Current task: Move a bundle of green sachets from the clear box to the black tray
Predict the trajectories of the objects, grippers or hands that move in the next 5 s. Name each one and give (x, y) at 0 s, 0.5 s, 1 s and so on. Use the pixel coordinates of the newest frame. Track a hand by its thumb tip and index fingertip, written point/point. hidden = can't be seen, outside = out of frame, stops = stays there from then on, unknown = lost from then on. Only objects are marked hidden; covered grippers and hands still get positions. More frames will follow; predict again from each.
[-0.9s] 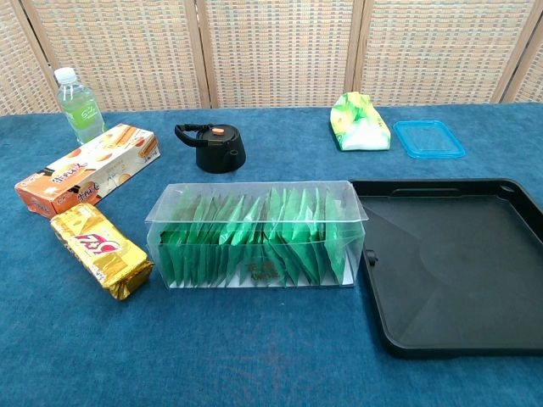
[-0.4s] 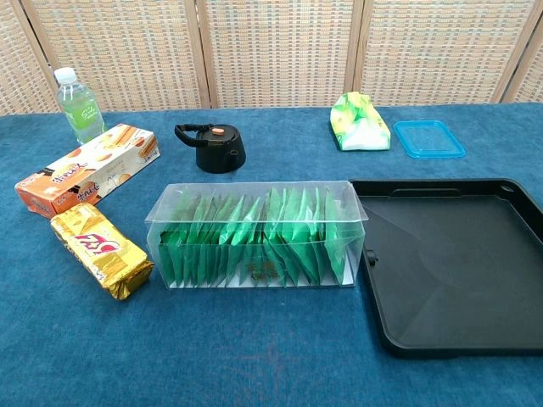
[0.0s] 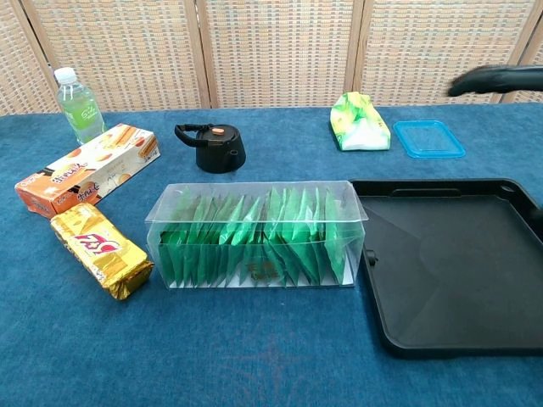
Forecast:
clear box lid: (257, 202) (257, 202) (257, 202) (257, 198) (256, 159) (258, 152) (258, 156) (257, 160) stops
robot hand: (530, 218)/(449, 93) (377, 220)/(308, 133) (298, 232)/(243, 164) (281, 225)/(242, 183) (266, 158)/(238, 136) (297, 135)/(279, 123) (299, 131)/(265, 71) (277, 160)/(238, 103) (263, 195)/(232, 168) (261, 214)/(233, 196) (262, 221)/(241, 208)

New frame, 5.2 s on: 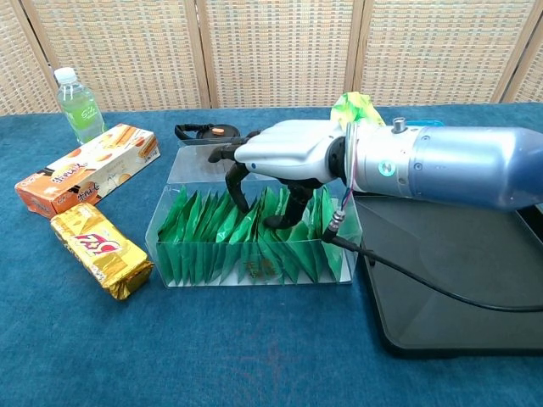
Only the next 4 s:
bundle of green sachets: (252, 233) (253, 235) (252, 232) (250, 220) (266, 168) (331, 120) (441, 171) (448, 259) (449, 259)
single green sachet: (224, 231) (225, 233) (225, 230) (221, 218) (185, 207) stops
robot hand: (264, 222)/(247, 211) (263, 223)/(256, 217) (264, 219)/(263, 213) (262, 204)/(261, 198) (304, 146)/(299, 137) (382, 93)/(374, 83) (499, 149)/(489, 140) (541, 110)/(493, 25) outside

